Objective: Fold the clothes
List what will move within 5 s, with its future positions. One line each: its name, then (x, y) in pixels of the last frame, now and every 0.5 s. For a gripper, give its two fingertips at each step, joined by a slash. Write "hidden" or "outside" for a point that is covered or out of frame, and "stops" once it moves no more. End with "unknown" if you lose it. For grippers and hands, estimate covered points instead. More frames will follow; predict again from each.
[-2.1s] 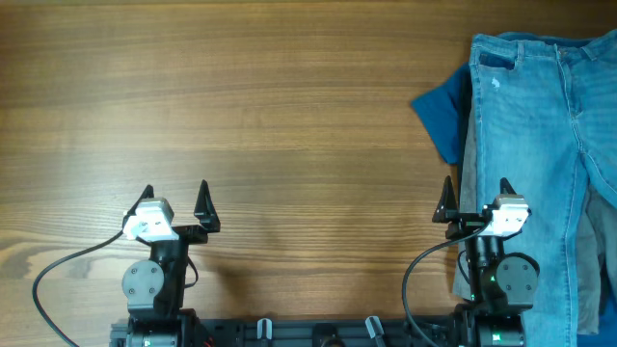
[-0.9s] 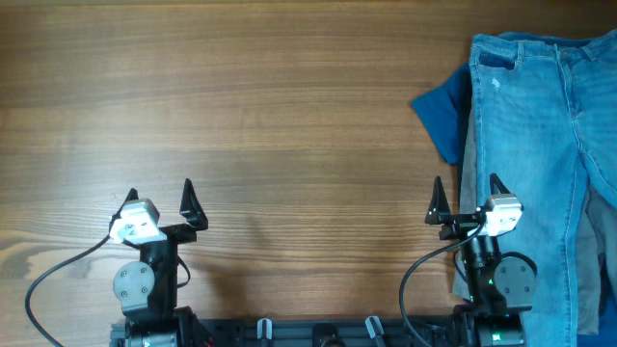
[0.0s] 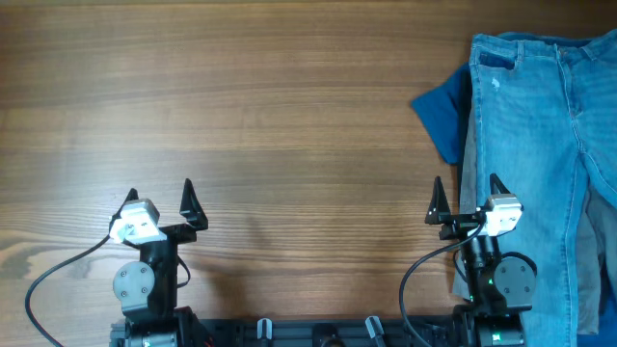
robot's left gripper: (136, 190)/(186, 181) (136, 190)/(186, 181) (141, 190)/(189, 181) (142, 185)/(190, 178) (138, 171)/(185, 157) (135, 161)/(182, 143) (136, 161)/(183, 143) (137, 163)/(184, 144) stops
robot's right gripper: (438, 179)/(491, 175) (438, 179)/(490, 175) (436, 179)/(485, 177) (437, 159)/(487, 158) (426, 136)/(474, 136) (430, 124)/(478, 126) (458, 97)/(506, 104) (480, 97)/(509, 106) (473, 100)/(502, 109) (484, 108)/(484, 109) (488, 99)/(489, 99)

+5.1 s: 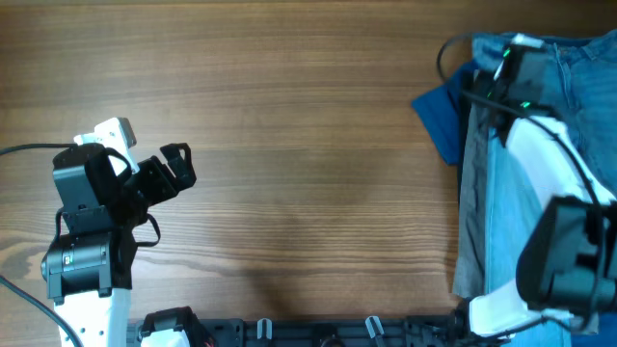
light blue jeans: (548, 168) (497, 165) (449, 179) (419, 190) (395, 200) (395, 200) (398, 198) (402, 195) (383, 189) (298, 178) (218, 170)
robot's left gripper: (139, 166)/(185, 148) (138, 166)/(185, 148) (138, 166)/(185, 148) (139, 166)/(185, 148) (140, 157)/(186, 140) (198, 188)/(227, 158) (225, 198)/(249, 165) (252, 189)/(259, 183) (228, 169)/(228, 169) (49, 105)/(49, 101) (51, 164)/(59, 128)
robot's right gripper: (496, 73)/(497, 74) (428, 19)/(428, 18) (293, 83)/(293, 83) (260, 138)/(283, 111) (373, 133)/(419, 131) (412, 132)/(461, 140) (412, 135)/(461, 143) (413, 141)/(462, 148) (412, 142)/(461, 148) (403, 146)/(451, 145) (399, 156)/(442, 152)

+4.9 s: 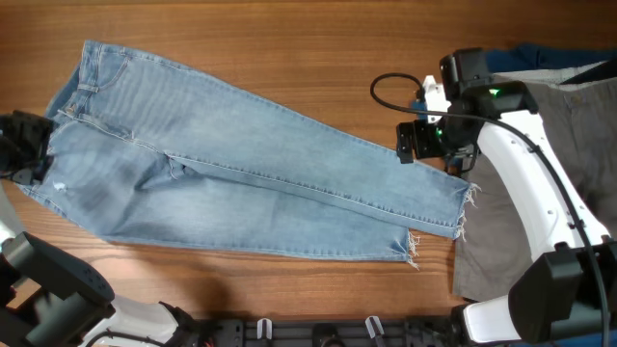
gray shorts: (542, 193) (542, 193) (542, 193) (542, 193) (543, 194) (548, 199) (559, 209) stops
dark blue shirt: (532, 169) (532, 169) (532, 169) (532, 169) (535, 169) (547, 169) (571, 173) stops
robot's left gripper: (49, 160)/(57, 125) (77, 165)/(90, 127) (128, 154)/(152, 121) (148, 149)/(175, 119) stops
robot's right gripper: (399, 151)/(443, 147) (397, 160)/(443, 160) (411, 154)/(455, 161) (431, 121)/(431, 121) (423, 123)/(424, 123) (485, 118)/(486, 118) (568, 140)/(568, 140) (524, 108)/(545, 126) (452, 149)/(485, 165) (452, 176)/(488, 191) (449, 188)/(463, 195)

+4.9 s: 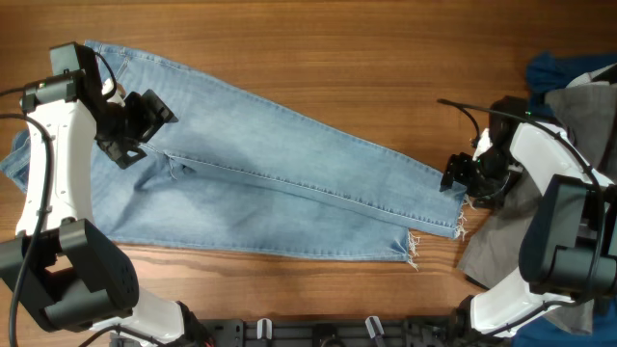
light blue jeans: (218, 170) (218, 170) (218, 170) (221, 166) (230, 158) (247, 151) (251, 151) (251, 151) (255, 148) (259, 144) (264, 139)
robot's left gripper: (147, 152)/(176, 120) (147, 152)/(176, 120) (147, 152)/(176, 120) (147, 152)/(176, 121) (146, 150)/(176, 119) (145, 143)/(174, 112) stops
robot's right gripper: (443, 190)/(471, 202) (454, 186)/(454, 186) (452, 184)/(474, 194) (454, 189)/(454, 189) (466, 109)/(467, 109) (478, 55)/(478, 56) (457, 67)/(494, 84) (442, 147)/(482, 166) (420, 197)/(458, 214) (432, 199)/(432, 199) (463, 143)/(463, 143)

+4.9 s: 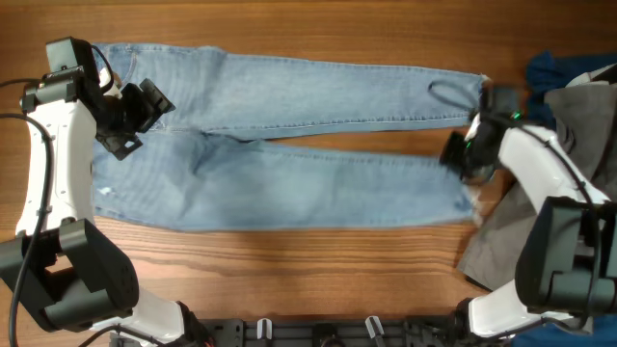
light blue jeans: (263, 141) (267, 133) (270, 129) (270, 129) (270, 129) (270, 129) (270, 129) (270, 130) (269, 132) stops
robot's left gripper: (143, 140)/(173, 108) (143, 141)/(173, 108) (137, 165)/(172, 130) (100, 215)/(119, 169) (77, 236)/(85, 189) (88, 242)/(94, 206) (86, 230)/(92, 196) (98, 228)/(106, 195) (102, 209)/(102, 208) (101, 213)/(101, 212) (102, 217)/(103, 215)
robot's right gripper: (450, 166)/(451, 166) (495, 132)/(496, 132) (473, 139)/(512, 165) (455, 156)/(488, 189) (454, 167)/(483, 205) (455, 167)/(482, 206) (455, 166)/(482, 206) (455, 166)/(482, 205) (455, 168)/(482, 207) (456, 181)/(480, 221) (472, 174)/(496, 213)

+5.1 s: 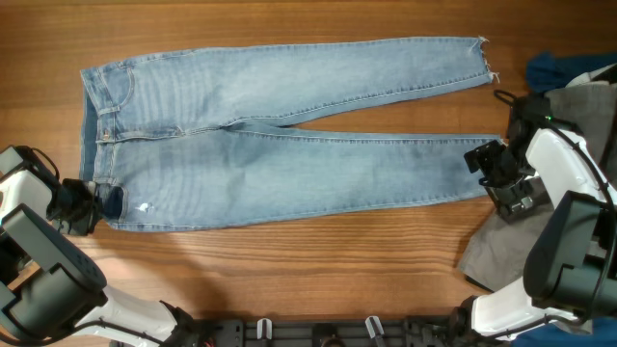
light blue jeans: (268, 136) (268, 136) (268, 137) (268, 138) (273, 141) (285, 147) (308, 162) (333, 136) (309, 126) (293, 116) (309, 110)
robot's left gripper: (102, 217)/(103, 215) (103, 217)/(103, 216) (103, 218)/(104, 217) (105, 221)/(106, 220) (92, 202)/(92, 201) (96, 188)/(97, 187) (106, 184)/(107, 183) (70, 158)/(70, 157) (78, 131)/(79, 130) (87, 123)/(87, 122) (89, 116)/(89, 115)
robot's right gripper: (474, 172)/(497, 210) (481, 167)/(502, 203) (490, 174)/(499, 187) (488, 191)/(489, 192) (511, 154)/(512, 154) (535, 138)/(535, 138) (551, 147)/(552, 148) (581, 103)/(581, 103) (535, 59)/(535, 59) (525, 56)/(525, 57) (600, 74)/(601, 74)

